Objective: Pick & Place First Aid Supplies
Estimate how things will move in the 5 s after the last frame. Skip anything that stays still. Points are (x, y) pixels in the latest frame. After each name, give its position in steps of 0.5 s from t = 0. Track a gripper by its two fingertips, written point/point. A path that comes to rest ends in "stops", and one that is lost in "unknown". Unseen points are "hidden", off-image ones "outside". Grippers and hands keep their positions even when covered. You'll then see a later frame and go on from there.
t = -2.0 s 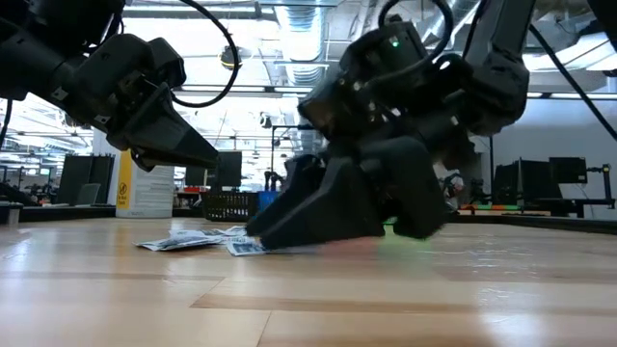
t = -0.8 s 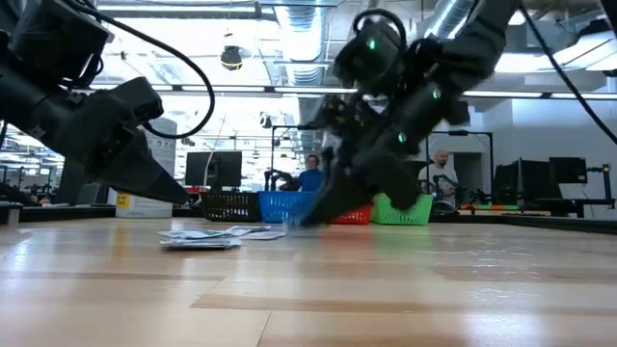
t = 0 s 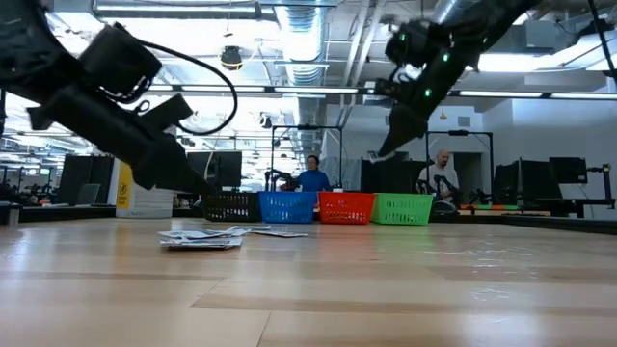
small blue and white packet: (382, 156) (395, 190) hidden hidden hidden hidden hidden hidden hidden hidden hidden
small white packet: (197, 235) (197, 235) (197, 235) (197, 235) (197, 235) (197, 235) (197, 235) (197, 235) (200, 235) (209, 236) (224, 237)
thick white sachet: (201, 243) (201, 243) (201, 243) (201, 243) (201, 243) (201, 243) (201, 243) (201, 243) (203, 242) (209, 241) (220, 241)
robot's left gripper: (211, 189)/(213, 193) (217, 183)/(219, 187) (222, 130)/(225, 133) (219, 119)/(221, 122) (224, 119)/(223, 118) (221, 102)/(213, 97) (173, 141)/(161, 131) (141, 120)/(122, 106) stops
robot's right gripper: (382, 154)/(382, 154) (396, 192)/(396, 192) (393, 191)/(394, 190) (391, 191)/(393, 188) (376, 173)/(377, 170) (319, 157)/(321, 157) (247, 170)/(249, 172) (188, 210)/(195, 212) (213, 233)/(220, 231) (231, 244)/(235, 243) (238, 237)/(238, 237)

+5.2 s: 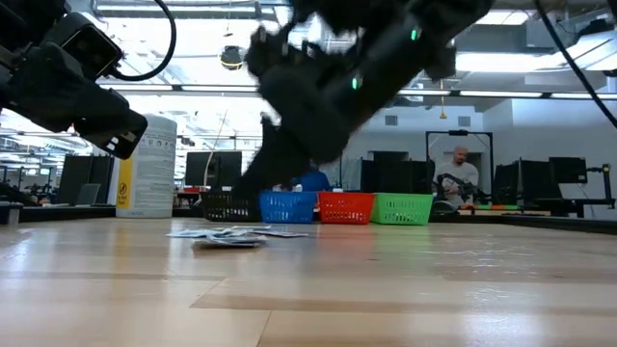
small white packet: (234, 238) (234, 238) (232, 238) (236, 233) (240, 187) (307, 166) (384, 159) (401, 163) hidden hidden hidden
robot's left gripper: (142, 121)/(123, 108) (142, 121)/(123, 108) (144, 128)/(126, 116) (144, 129)/(126, 117) (144, 128)/(126, 116) (169, 131)/(155, 125) (191, 139)/(182, 135) (195, 135)/(187, 130) stops
robot's right gripper: (239, 204)/(239, 204) (231, 164)/(233, 164) (227, 240)/(237, 234) (243, 246)/(244, 246) (240, 194)/(241, 194) (293, 163)/(294, 162) (377, 157)/(377, 157) (395, 162)/(402, 162) (356, 137)/(365, 138) (346, 78)/(341, 84) (270, 100)/(268, 106)

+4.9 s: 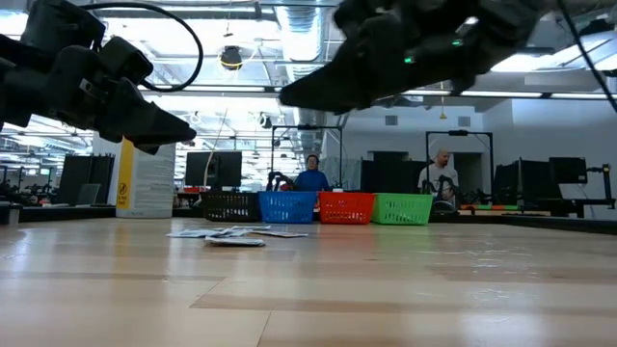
thick white sachet: (234, 241) (234, 241) (234, 241) (234, 241) (234, 241) (229, 239) (237, 212) (277, 118) (327, 161) (370, 164) (396, 163)
robot's left gripper: (195, 135)/(188, 129) (194, 136)/(187, 130) (192, 137)/(186, 129) (154, 119)/(140, 105) (137, 119)/(122, 104) (135, 139)/(121, 127) (140, 170)/(129, 161) (175, 166)/(173, 162) (187, 171)/(186, 169) (200, 173)/(200, 173) (227, 137)/(227, 137)
robot's right gripper: (287, 95)/(286, 100) (239, 186)/(232, 186) (228, 176)/(223, 179) (215, 169)/(212, 174) (211, 223)/(215, 221) (218, 301)/(222, 296) (224, 236)/(224, 236) (262, 111)/(262, 111) (317, 171)/(317, 171) (364, 154)/(364, 154) (386, 157)/(386, 157)

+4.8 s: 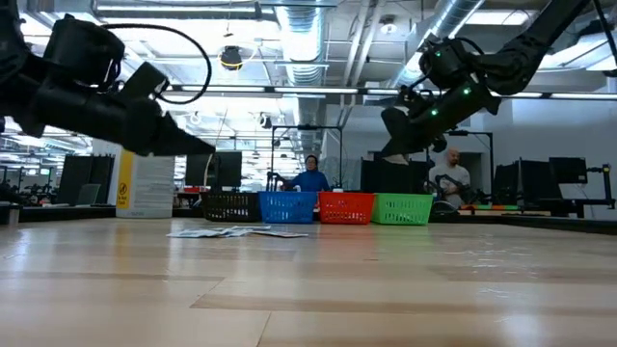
flat white wipe packet: (195, 233) (195, 233) (195, 233) (195, 233) (195, 233) (197, 234) (205, 234) (217, 233) (240, 217) (262, 178) (264, 144)
robot's left gripper: (214, 152)/(214, 152) (238, 124)/(239, 124) (241, 119)/(242, 118) (227, 149)/(220, 145) (199, 158)/(189, 156) (201, 219)/(194, 224) (202, 247)/(197, 252) (201, 247)/(199, 248) (250, 207)/(250, 208) (261, 174)/(261, 174) (255, 143)/(255, 143)
robot's right gripper: (380, 155)/(380, 155) (385, 157)/(385, 158) (386, 156)/(391, 157) (355, 135)/(358, 137) (345, 105)/(345, 112) (363, 94)/(361, 102) (367, 90)/(365, 98) (365, 91)/(363, 100) (349, 95)/(349, 98) (345, 117)/(347, 116) (355, 138)/(357, 135)

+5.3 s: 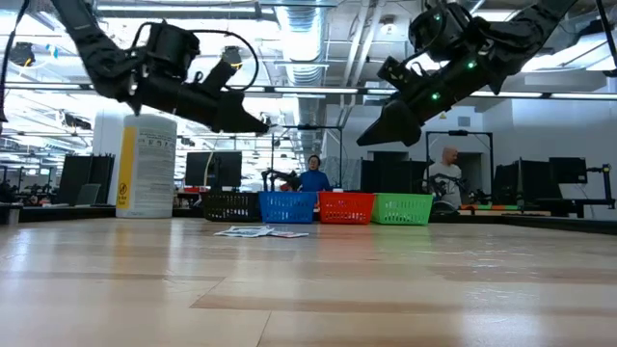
flat white wipe packet: (273, 131) (292, 149) (294, 150) hidden hidden hidden hidden hidden hidden hidden hidden
robot's left gripper: (265, 129)/(265, 129) (286, 150)/(287, 150) (288, 147)/(289, 148) (287, 148)/(290, 148) (289, 147)/(292, 147) (297, 156)/(300, 156) (285, 187)/(285, 186) (255, 217)/(254, 217) (253, 218)/(254, 218) (231, 231)/(234, 231) (230, 233)/(230, 233)
robot's right gripper: (359, 143)/(361, 139) (361, 146)/(362, 144) (366, 151)/(368, 150) (366, 151)/(368, 150) (366, 151)/(368, 150) (360, 146)/(361, 146) (355, 141)/(354, 141) (363, 140)/(357, 141) (374, 150)/(367, 151) stops

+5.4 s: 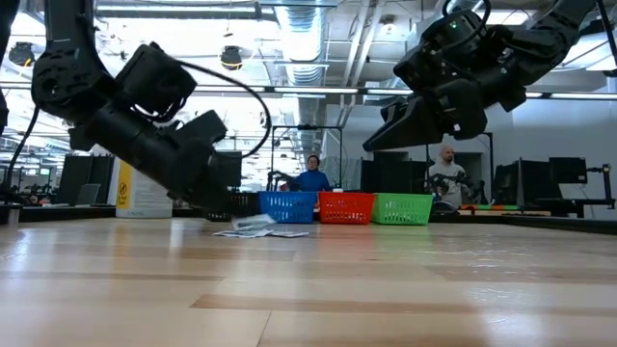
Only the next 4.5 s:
blue-printed wipe packet: (254, 223) (267, 199) (281, 176) (287, 155) (291, 177) hidden hidden hidden hidden hidden
robot's left gripper: (244, 216)/(244, 216) (275, 184)/(275, 184) (271, 173)/(271, 173) (277, 145)/(278, 145) (280, 162)/(281, 161) (279, 168)/(284, 167) (305, 173)/(308, 172) (264, 220)/(261, 220) (245, 228)/(243, 231) (234, 248)/(235, 250)

